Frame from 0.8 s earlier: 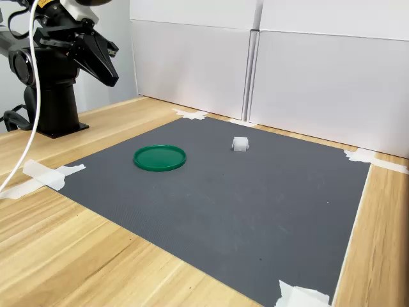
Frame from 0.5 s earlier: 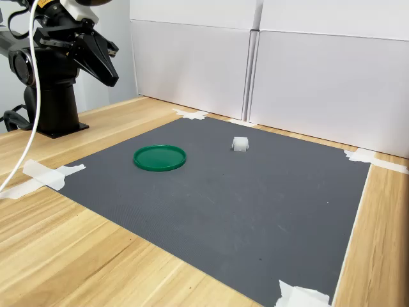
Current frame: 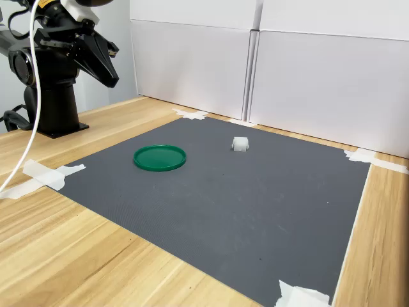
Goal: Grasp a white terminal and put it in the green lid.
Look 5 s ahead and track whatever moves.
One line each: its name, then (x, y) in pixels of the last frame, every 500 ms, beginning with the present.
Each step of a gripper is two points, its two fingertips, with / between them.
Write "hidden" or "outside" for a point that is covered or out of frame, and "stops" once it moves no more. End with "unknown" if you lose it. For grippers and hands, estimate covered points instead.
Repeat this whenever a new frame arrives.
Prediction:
gripper: (113, 85)/(113, 85) (124, 77)/(124, 77) (172, 68)/(172, 68) (209, 48)/(209, 48) (218, 64)/(224, 65) (229, 61)/(242, 61) (225, 79)/(239, 87) (231, 95)/(247, 104) (232, 115)/(248, 126) (228, 132)/(243, 145) (231, 137)/(247, 151)

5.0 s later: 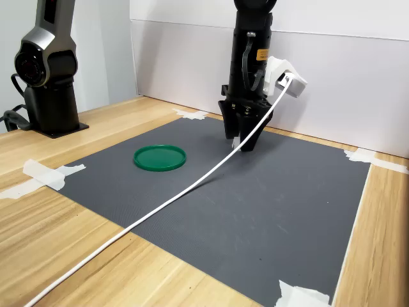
white terminal block: (240, 144) (240, 144) (240, 143) (261, 111) (214, 99) (153, 116) (158, 129) (156, 137) (153, 145) stops
gripper: (231, 137)/(247, 151) (234, 141)/(245, 151) (238, 144)/(241, 147) (257, 113)/(261, 114) (212, 101)/(215, 102) (153, 115)/(155, 117) (157, 129)/(159, 131) (157, 140)/(159, 142) (157, 136)/(166, 146) (185, 94)/(186, 94) (168, 14)/(168, 14)

